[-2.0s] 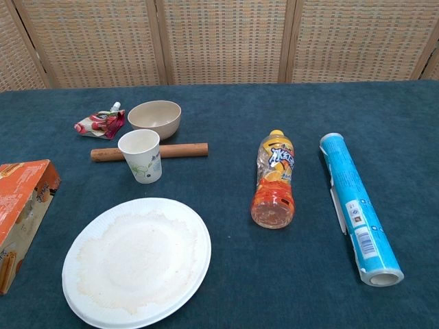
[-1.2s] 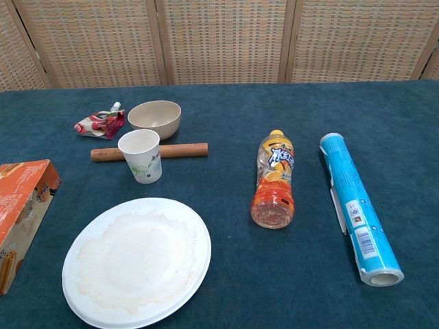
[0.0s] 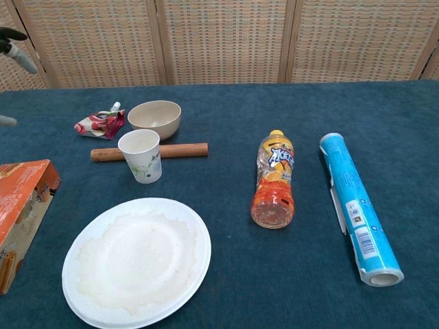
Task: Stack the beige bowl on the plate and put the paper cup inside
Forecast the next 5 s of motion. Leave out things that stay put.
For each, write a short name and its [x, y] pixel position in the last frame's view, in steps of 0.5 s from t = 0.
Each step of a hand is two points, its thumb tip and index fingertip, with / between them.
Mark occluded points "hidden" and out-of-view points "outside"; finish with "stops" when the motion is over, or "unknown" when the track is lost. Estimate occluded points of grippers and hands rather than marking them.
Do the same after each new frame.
beige bowl: [154, 120] [154, 120] [154, 120] [154, 120] [153, 120] [146, 115] [140, 99] [131, 79] [104, 102] [120, 164] [129, 214]
silver and black robot hand: [16, 122]/[36, 72] [70, 106]/[85, 74] [101, 118]/[113, 97] [119, 133]/[129, 115] [129, 135]/[136, 123] [134, 131]/[137, 121] [129, 115]/[130, 104] [112, 98]/[111, 82] [72, 121]/[73, 101] [86, 184]/[89, 169] [95, 233]/[98, 223]

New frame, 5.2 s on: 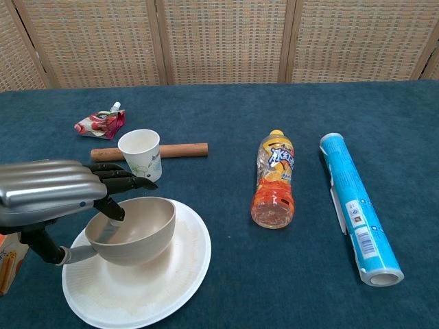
beige bowl: [131, 231] [129, 233] [130, 240] stops
white floral paper cup: [141, 156] [141, 156] [141, 156] [141, 156] [141, 156] [141, 156] [141, 156] [144, 145] [146, 134] [147, 139] [144, 191]
silver and black robot hand: [97, 249]/[101, 241] [91, 250]/[109, 231] [84, 252]/[129, 210] [82, 178]/[112, 147] [86, 137]/[104, 115] [105, 154]/[117, 137] [121, 160]/[125, 150] [128, 148]/[130, 140] [127, 136]/[130, 126] [121, 139]/[125, 128] [115, 191]/[119, 182]

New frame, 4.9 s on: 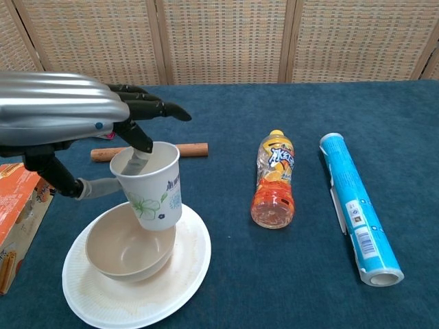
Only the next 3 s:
white floral paper cup: [150, 184] [129, 208] [126, 221] [129, 232] stops
silver and black robot hand: [121, 184]/[125, 175] [102, 209]/[105, 202] [98, 219]/[106, 212] [95, 226]/[122, 204] [81, 206]/[133, 150] [58, 137]/[108, 47] outside

